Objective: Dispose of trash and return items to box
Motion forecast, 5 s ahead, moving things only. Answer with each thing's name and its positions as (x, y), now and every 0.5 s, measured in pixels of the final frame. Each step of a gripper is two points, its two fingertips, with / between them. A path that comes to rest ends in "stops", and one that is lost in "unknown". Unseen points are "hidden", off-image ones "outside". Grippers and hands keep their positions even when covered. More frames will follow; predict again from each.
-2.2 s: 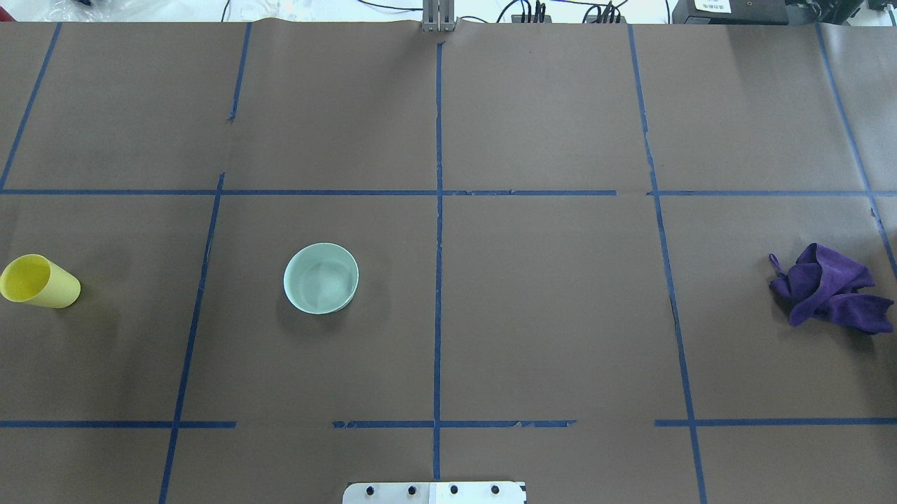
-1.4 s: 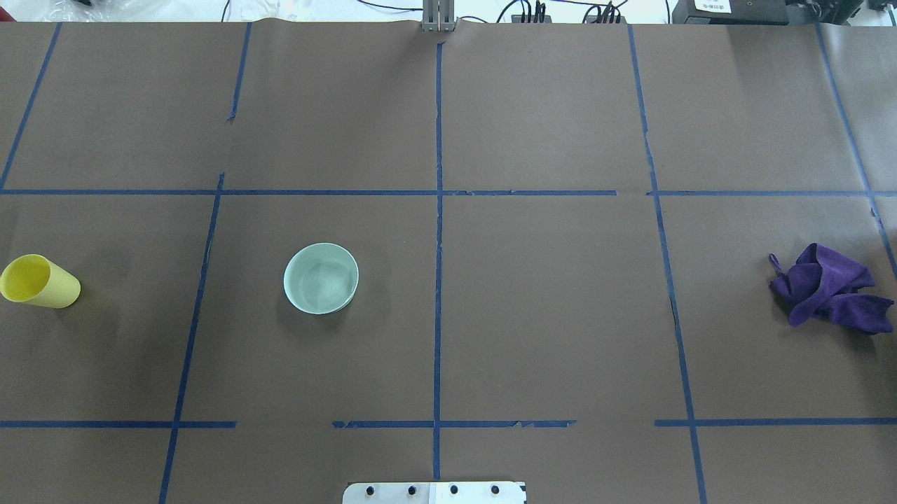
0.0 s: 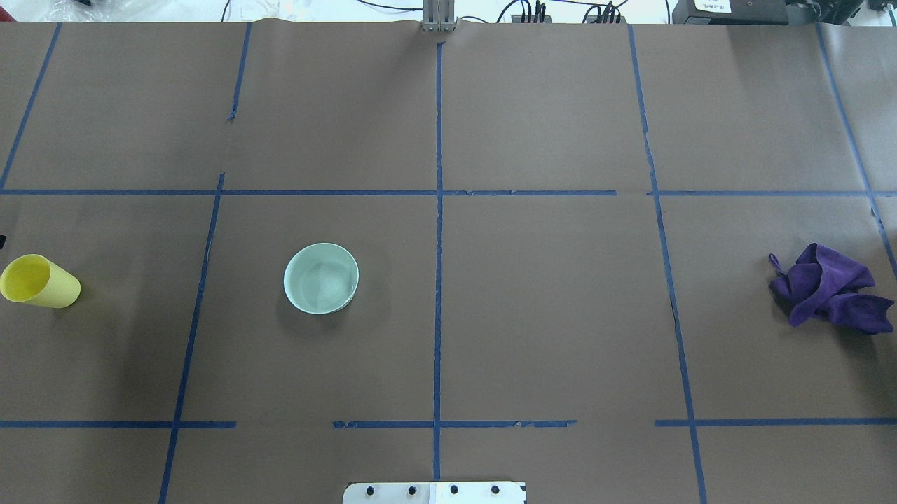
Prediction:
yellow cup: (41, 281) (41, 281) (41, 281) (35, 278) (18, 267) (6, 247) hidden hidden hidden hidden hidden
left gripper: (4, 238)/(1, 246) (34, 262)/(28, 272) (34, 271)/(29, 281) (28, 276)/(22, 284) outside outside outside outside outside outside outside
right gripper: outside outside outside outside outside (879, 199)/(883, 210) (839, 228)/(843, 242) (804, 257)/(808, 272) (809, 268)/(813, 280) (813, 279)/(818, 289) (825, 267)/(829, 275)

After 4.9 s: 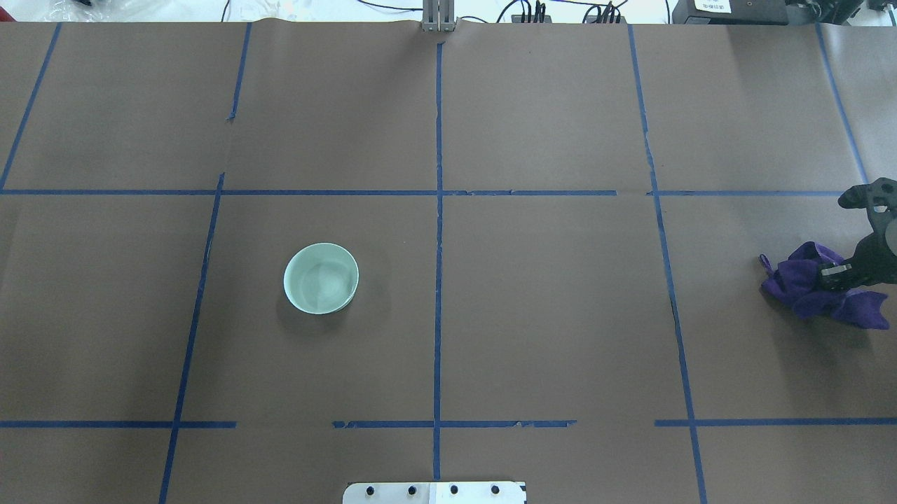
purple cloth: (821, 286) (845, 252) (882, 201) hidden hidden hidden hidden hidden hidden hidden hidden
left gripper: outside outside outside outside outside outside outside outside outside (56, 193)/(54, 204) (151, 223)/(149, 235)
right gripper: (817, 279)/(821, 287) (849, 232)/(852, 240) outside outside outside outside outside outside outside outside outside

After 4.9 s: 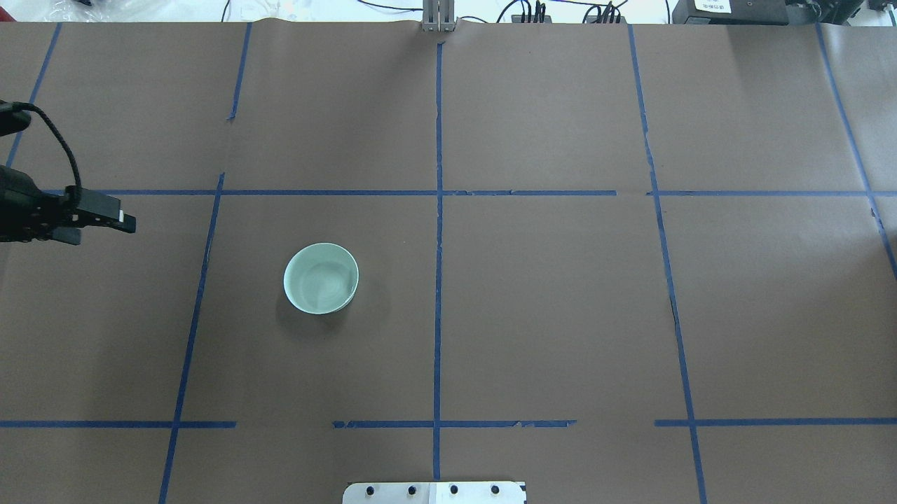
pale green bowl: (321, 279) (321, 279) (321, 279) (321, 279) (321, 279) (320, 276) (317, 270) (314, 263) (258, 201) (162, 172) (6, 139)
left gripper: (135, 218)/(133, 231) (202, 239)/(201, 252) (279, 272)/(277, 284) (305, 278)/(300, 290) (316, 285)/(309, 296) (311, 286)/(302, 296) (302, 277)/(293, 288) (293, 268)/(283, 279) (235, 205)/(226, 217) (147, 174)/(139, 186) outside

